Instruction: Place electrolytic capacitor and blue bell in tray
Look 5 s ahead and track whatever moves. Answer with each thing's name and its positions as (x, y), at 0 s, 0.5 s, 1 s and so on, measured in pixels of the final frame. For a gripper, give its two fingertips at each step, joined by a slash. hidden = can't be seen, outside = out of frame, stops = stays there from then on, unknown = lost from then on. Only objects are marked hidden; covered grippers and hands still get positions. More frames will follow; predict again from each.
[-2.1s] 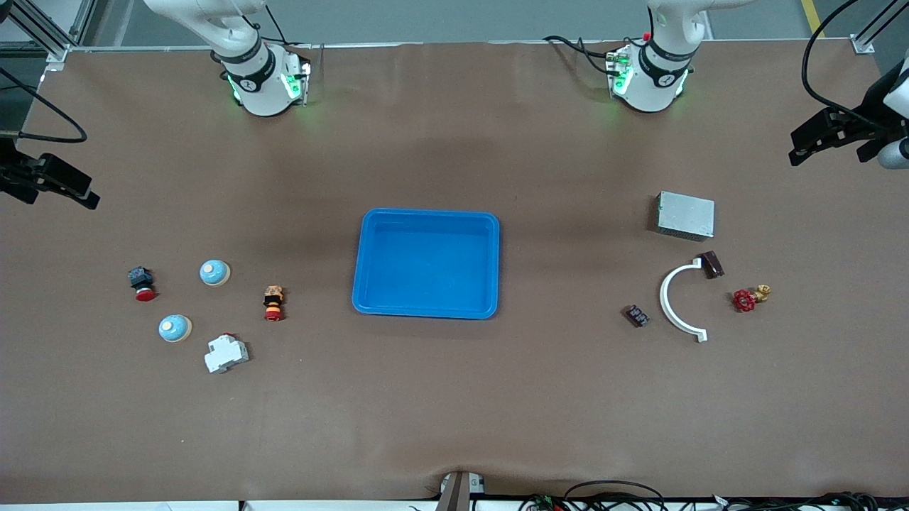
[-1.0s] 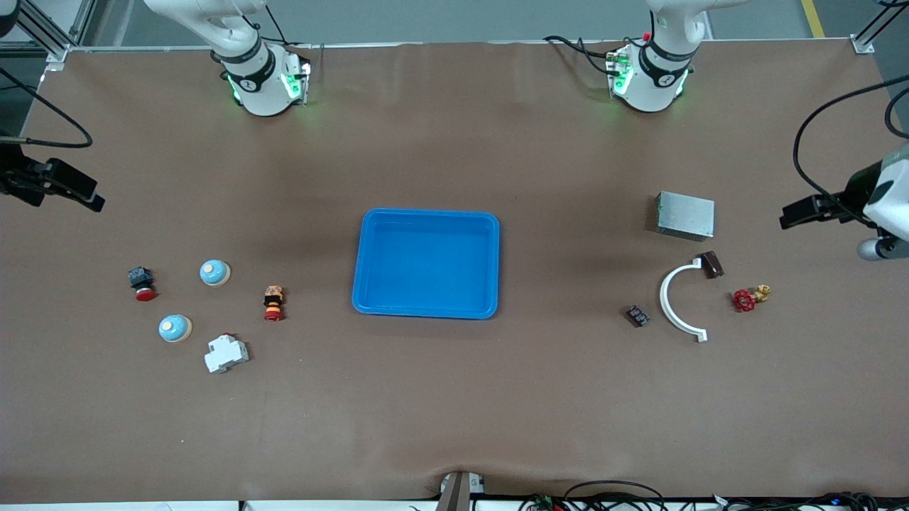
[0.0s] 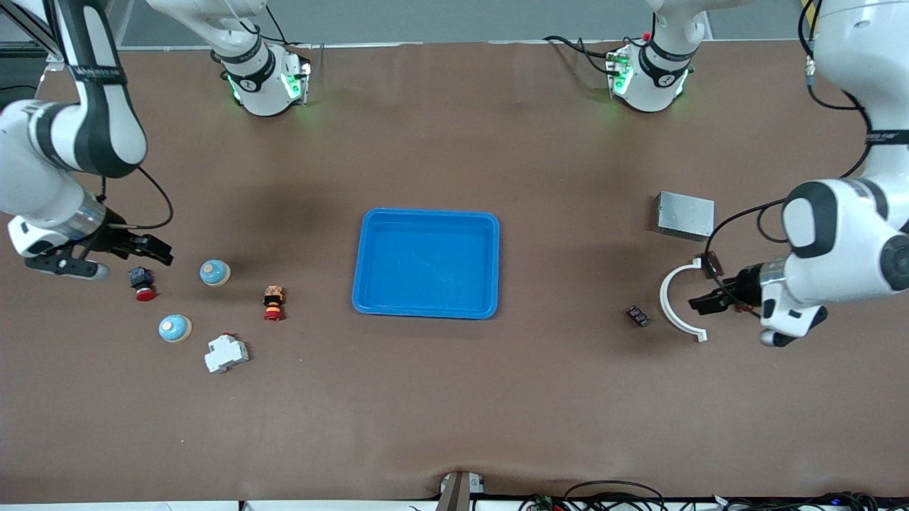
blue bell: (214, 271) (214, 271) (214, 271) (214, 271) (214, 271) (214, 271) (212, 268) (227, 257) (298, 249) (368, 241) (389, 255)
black electrolytic capacitor: (636, 315) (636, 315) (636, 315) (636, 315) (636, 315) (636, 315) (629, 311) (611, 301) hidden hidden hidden
robot's left gripper: (693, 304)/(724, 285) (653, 320)/(677, 297) (641, 324)/(662, 303) (638, 326)/(656, 307) (633, 324)/(648, 308) (633, 320)/(642, 311) (630, 316)/(639, 307) (580, 298)/(588, 287) (520, 282)/(526, 270) (484, 259)/(491, 248) (477, 259)/(483, 248)
robot's right gripper: (130, 256)/(169, 261) (160, 266)/(197, 271) (187, 279)/(222, 283) (199, 280)/(233, 284) (199, 276)/(233, 281) (201, 273)/(235, 277) (203, 273)/(226, 276) (212, 255)/(237, 260) (296, 240)/(319, 250) (357, 236)/(378, 250) (379, 249)/(397, 265)

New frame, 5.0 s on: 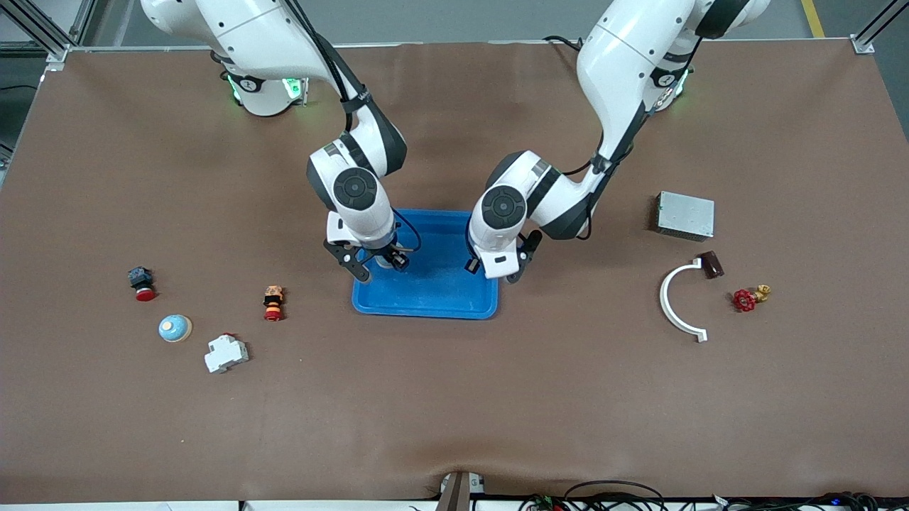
dark brown electrolytic capacitor: (712, 264) (712, 264) (712, 264) hidden hidden (712, 264) (713, 265) (714, 265) (722, 266) (715, 268) (637, 268)
robot's left gripper: (477, 259)/(483, 248) (472, 272)/(487, 245) (543, 288)/(563, 254) (653, 292)/(682, 263) (722, 287)/(756, 265) (721, 279)/(753, 259) (709, 275)/(737, 258) (712, 269)/(725, 262) (723, 276)/(736, 269) (718, 277)/(733, 270) (635, 277)/(648, 269)
robot's right gripper: (379, 249)/(397, 265) (389, 243)/(405, 260) (397, 242)/(413, 258) (396, 245)/(412, 262) (392, 241)/(416, 264) (352, 253)/(386, 269) (213, 289)/(253, 293) (139, 312)/(182, 309) (138, 329)/(178, 324) (151, 339)/(188, 333) (155, 338)/(192, 331)

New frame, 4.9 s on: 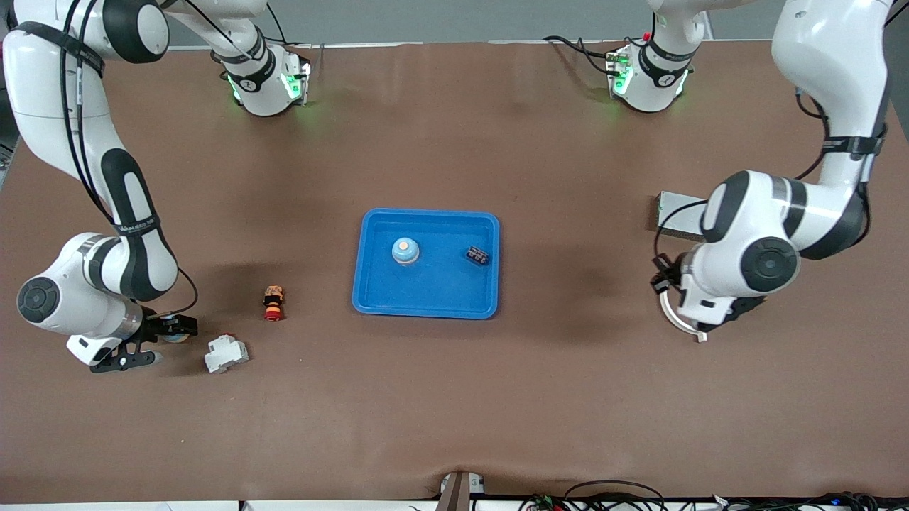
blue bell: (175, 328) (175, 328) (175, 328) (172, 329) (167, 329) (178, 323) (216, 312) (306, 296) (377, 284) (397, 276) (399, 279)
dark brown electrolytic capacitor: (665, 267) (568, 270) (506, 281) (483, 285) (470, 289) stops
robot's left gripper: (660, 276)/(674, 268) (568, 278)/(580, 268) (509, 288)/(519, 277) (474, 294)/(484, 284) (469, 293)/(478, 282) (472, 302)/(498, 277) (498, 306)/(529, 279) (580, 311)/(618, 285) (663, 304)/(710, 285) (744, 285)/(800, 273) (797, 265)/(858, 259)
robot's right gripper: (156, 338)/(194, 331) (148, 336)/(185, 330) (149, 336)/(186, 330) (155, 336)/(187, 330) (153, 334)/(179, 329) (155, 329)/(180, 326) (199, 317)/(224, 321) (295, 296)/(319, 307) (365, 283)/(386, 296) (388, 269)/(407, 282) (387, 273)/(405, 286)

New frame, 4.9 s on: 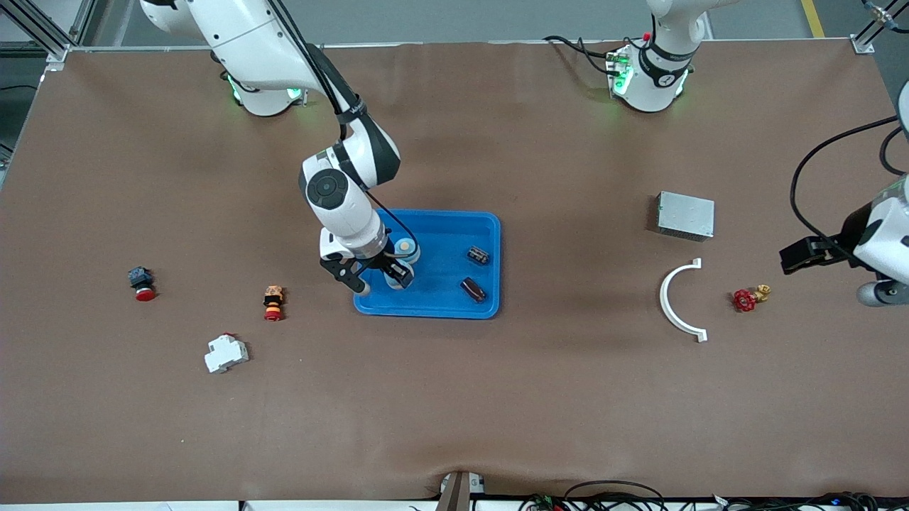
robot's left gripper: (786, 269)/(846, 262) (813, 254)/(877, 248) (830, 232)/(897, 225) (840, 206)/(907, 199) (844, 182)/(908, 175) (847, 168)/outside stops
robot's right gripper: (387, 271)/(406, 284) (389, 279)/(406, 292) (391, 281)/(408, 294) (386, 277)/(412, 296) (372, 281)/(399, 300) (315, 282)/(350, 297) (241, 276)/(284, 286) (175, 252)/(223, 258) (102, 239)/(155, 241) (58, 220)/(115, 223) (51, 216)/(108, 219)

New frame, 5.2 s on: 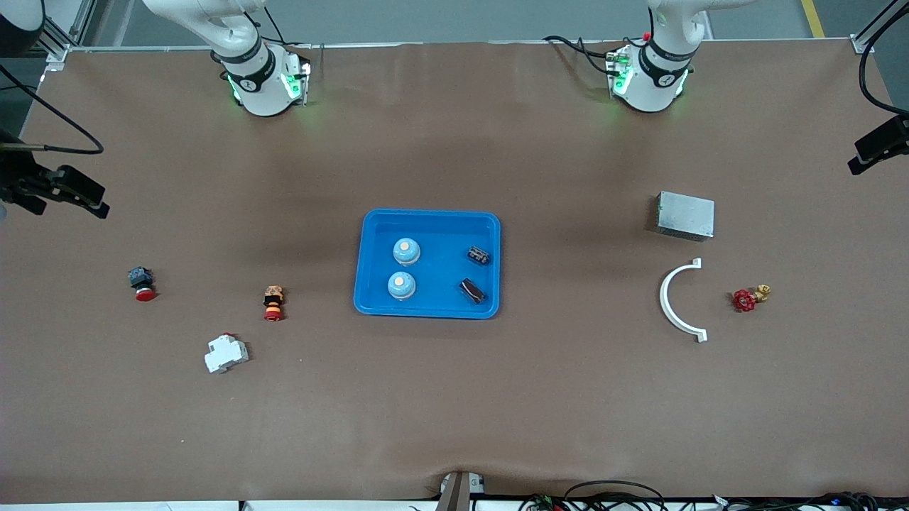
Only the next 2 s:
robot's left gripper: (853, 170)/outside (847, 170)/outside (796, 171)/(860, 170) (789, 170)/(853, 169) (765, 170)/(828, 168)
robot's right gripper: (47, 211)/(105, 214) (48, 191)/(105, 195) (56, 189)/(110, 193) (55, 188)/(109, 192) (45, 181)/(102, 185)

